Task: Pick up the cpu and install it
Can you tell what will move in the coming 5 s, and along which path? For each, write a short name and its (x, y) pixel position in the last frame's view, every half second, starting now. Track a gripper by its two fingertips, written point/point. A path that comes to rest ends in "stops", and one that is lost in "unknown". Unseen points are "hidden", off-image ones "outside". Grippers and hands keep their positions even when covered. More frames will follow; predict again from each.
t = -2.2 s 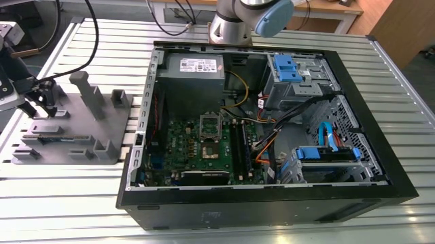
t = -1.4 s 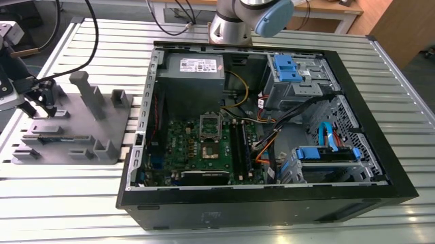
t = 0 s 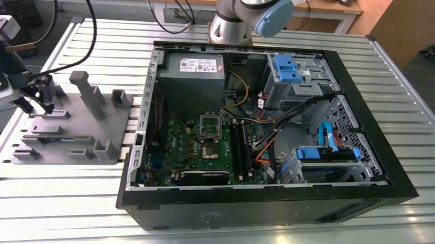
square silver CPU chip: (38, 110) (37, 108) (37, 108) (37, 108) (37, 108) (37, 107) (36, 105) (34, 102) (30, 97) (25, 92) (20, 87)
gripper: (53, 127)/(36, 128) (53, 126)/(35, 127) (52, 125)/(35, 126) (52, 125)/(35, 126) (53, 125)/(35, 126) (55, 125)/(37, 126) (54, 124)/(36, 125) (50, 120)/(32, 121) (46, 115)/(27, 116) (42, 109)/(23, 110) (37, 104)/(18, 105)

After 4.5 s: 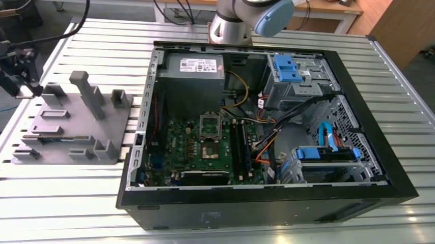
square silver CPU chip: (25, 92) (20, 87) (16, 82) (13, 79) (10, 76) (8, 74) (6, 71) (7, 71) stops
gripper: (42, 109)/(23, 110) (37, 104)/(18, 105) (34, 99)/(14, 101) (32, 97)/(11, 98) (30, 95)/(9, 96) (28, 92)/(7, 93) stops

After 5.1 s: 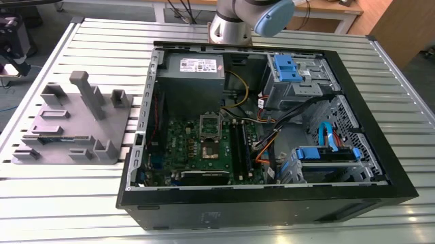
square silver CPU chip: (10, 70) (12, 70) (13, 70) (14, 70) (16, 70) (17, 70) (18, 70) stops
gripper: (29, 89)/(8, 90) (31, 89)/(9, 90) (32, 89)/(11, 90) (34, 89)/(12, 90) (35, 89)/(14, 90) (36, 89)/(14, 90) stops

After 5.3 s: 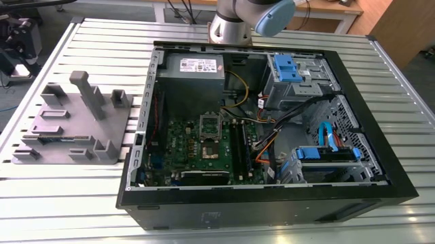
square silver CPU chip: (22, 70) (22, 70) (23, 70) (24, 70) (25, 70) (25, 70) (26, 70) (28, 70) (29, 70) stops
gripper: (40, 89)/(18, 90) (40, 89)/(19, 90) (41, 89)/(20, 90) (42, 89)/(21, 90) (43, 89)/(22, 90) (43, 89)/(22, 90) (44, 89)/(23, 90) (46, 89)/(25, 90) stops

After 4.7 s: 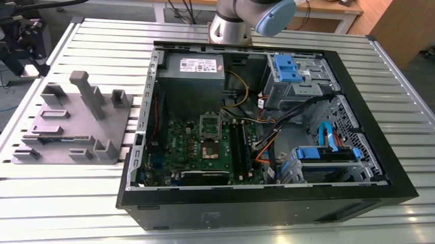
square silver CPU chip: (31, 70) (32, 71) (34, 71) (36, 71) (38, 71) (40, 71) (42, 71) (44, 71) (46, 71) stops
gripper: (48, 88)/(27, 90) (50, 88)/(29, 90) (52, 88)/(30, 89) (53, 88)/(32, 89) (55, 88)/(34, 89) (57, 88)/(36, 89) (59, 88)/(38, 89) (61, 88)/(40, 89) (63, 88)/(42, 89) stops

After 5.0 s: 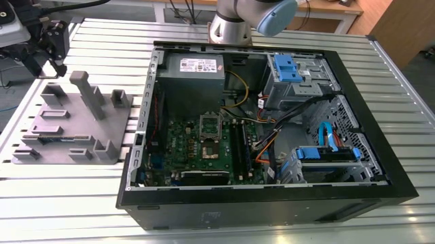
square silver CPU chip: (48, 71) (49, 71) (50, 71) (53, 71) (55, 71) (59, 71) (63, 71) (63, 71) (62, 71) (61, 69) (60, 67)
gripper: (65, 88)/(44, 89) (65, 88)/(44, 89) (67, 88)/(46, 89) (69, 88)/(48, 89) (72, 88)/(51, 89) (76, 88)/(55, 89) (79, 88)/(58, 89) (79, 88)/(58, 89) (78, 86)/(57, 87) (76, 83)/(55, 84) (75, 82)/(54, 83)

